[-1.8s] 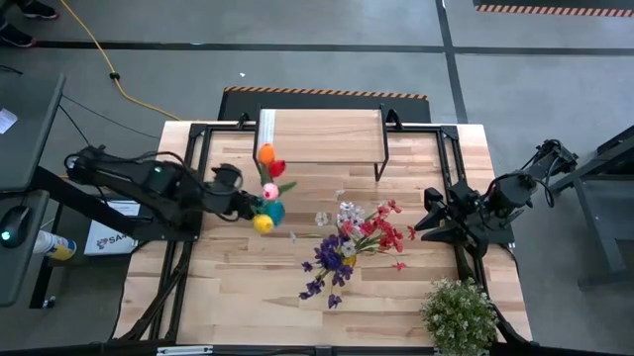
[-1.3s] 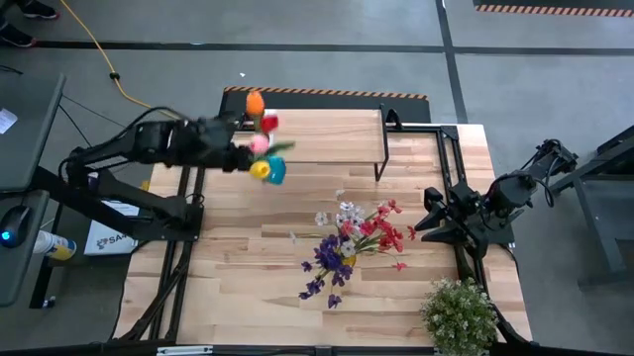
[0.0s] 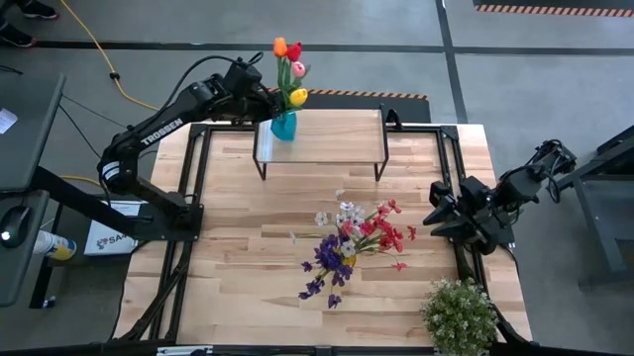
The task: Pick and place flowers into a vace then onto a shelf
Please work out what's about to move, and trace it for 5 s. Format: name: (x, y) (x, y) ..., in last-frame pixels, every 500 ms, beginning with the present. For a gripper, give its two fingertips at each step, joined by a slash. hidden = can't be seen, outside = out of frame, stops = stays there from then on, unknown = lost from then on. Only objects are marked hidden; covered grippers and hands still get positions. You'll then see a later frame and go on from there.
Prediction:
robot's left gripper: (276, 113)/(278, 113) (274, 115)/(277, 115) (273, 116)/(277, 114) (277, 113)/(280, 112) (276, 112)/(279, 111) (274, 117)/(278, 116) (274, 117)/(279, 116) (276, 116)/(282, 115) (275, 118)/(281, 117) (270, 116)/(276, 115) (253, 112)/(258, 111)

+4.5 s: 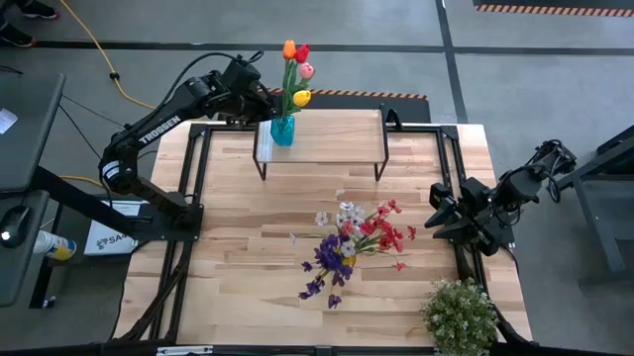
robot's left gripper: (270, 116)/(276, 115) (253, 112)/(258, 111) (227, 132)/(233, 133) (228, 154)/(233, 156) (232, 164)/(236, 166) stops
robot's right gripper: (431, 236)/(423, 228) (432, 237)/(424, 229) (438, 253)/(429, 246) (423, 268)/(419, 262) (403, 270)/(402, 262) (404, 258)/(407, 252) (411, 268)/(414, 261) (414, 273)/(416, 266) (403, 288)/(405, 281) (399, 295)/(401, 287) (405, 299)/(407, 291)

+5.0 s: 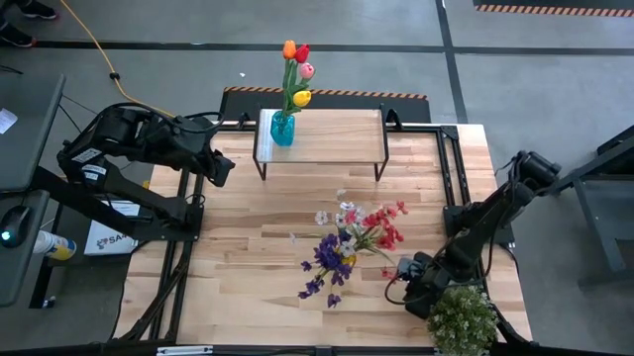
robot's right gripper: (405, 299)/(407, 291) (415, 279)/(417, 272) (421, 270)/(425, 264) (421, 282)/(425, 275) (395, 285)/(398, 279) (378, 277)/(381, 271) (384, 284)/(386, 277) (401, 278)/(403, 271) (421, 268)/(423, 261) (426, 272)/(428, 267) (425, 269)/(421, 266)

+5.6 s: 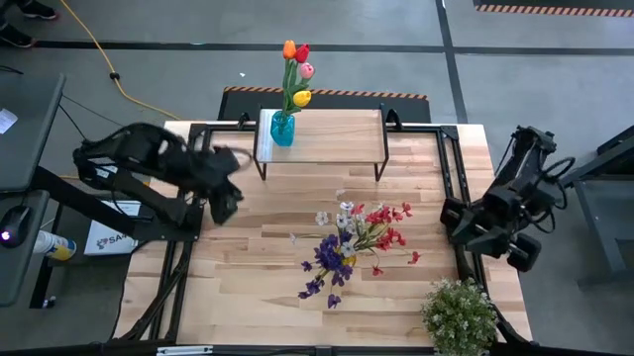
robot's left gripper: (242, 192)/(244, 197) (251, 232)/(253, 240) (257, 262)/(260, 269) (265, 279)/(269, 284) (269, 287)/(274, 291) (272, 284)/(283, 290) (273, 292)/(291, 304) (289, 293)/(305, 311) (301, 287)/(316, 304) (313, 276)/(330, 291) (320, 263)/(338, 276)
robot's right gripper: (464, 247)/(452, 239) (473, 242)/(460, 233) (494, 239)/(479, 229) (500, 232)/(486, 222) (508, 237)/(492, 227) (510, 244)/(494, 234) (509, 244)/(493, 235) (514, 250)/(497, 241) (518, 257)/(501, 249) (516, 257)/(499, 249) (508, 256)/(492, 248)

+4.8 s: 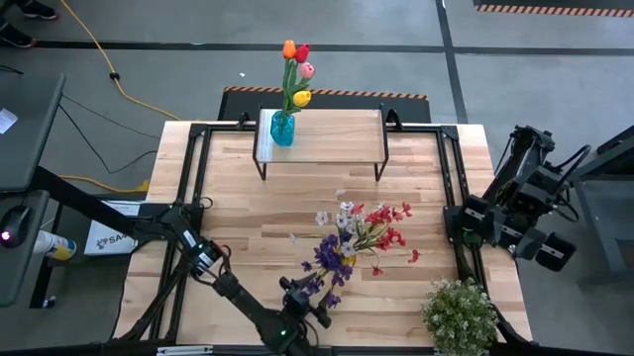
robot's left gripper: (317, 272)/(334, 286) (322, 263)/(340, 276) (328, 262)/(346, 275) (333, 261)/(351, 275) (335, 252)/(354, 265) (337, 248)/(355, 260) (338, 245)/(356, 256) (338, 244)/(356, 256) (337, 241)/(356, 253) (339, 238)/(358, 249) (339, 237)/(357, 248)
robot's right gripper: (512, 255)/(495, 247) (505, 261)/(488, 253) (502, 258)/(485, 250) stops

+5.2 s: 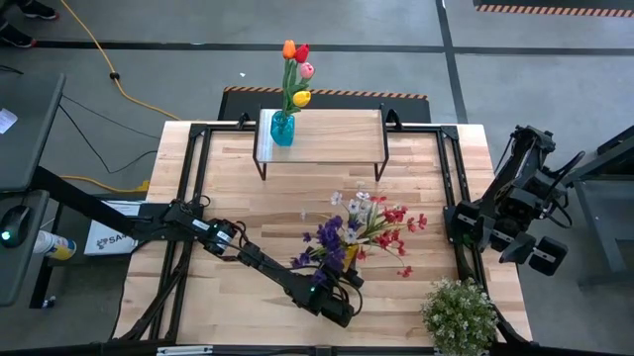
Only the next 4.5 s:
yellow vase with purple, white and red flowers: (357, 239) (357, 239) (356, 239) (356, 233) (357, 229) (357, 232) (361, 233) (367, 230) stops
robot's left gripper: (339, 237)/(357, 248) (339, 237)/(358, 248) (342, 239)/(356, 246) (345, 240)/(353, 245) (343, 239)/(354, 245) (341, 238)/(356, 246) (340, 237)/(357, 247) (349, 235)/(366, 246) (352, 233)/(369, 244) (354, 230)/(371, 240)

